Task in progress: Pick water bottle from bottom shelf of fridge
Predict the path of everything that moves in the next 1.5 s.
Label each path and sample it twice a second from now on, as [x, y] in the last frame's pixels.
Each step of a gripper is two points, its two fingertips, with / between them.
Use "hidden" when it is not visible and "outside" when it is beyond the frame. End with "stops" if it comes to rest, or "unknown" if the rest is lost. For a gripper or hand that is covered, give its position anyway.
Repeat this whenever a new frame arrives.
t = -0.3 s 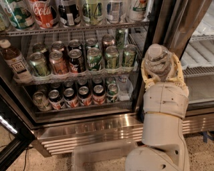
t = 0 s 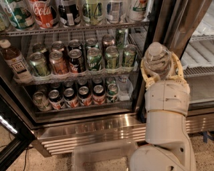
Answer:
robot gripper: [144, 57]/[172, 52] [143, 56]/[172, 51] [141, 57]/[170, 52] [140, 60]/[169, 53]

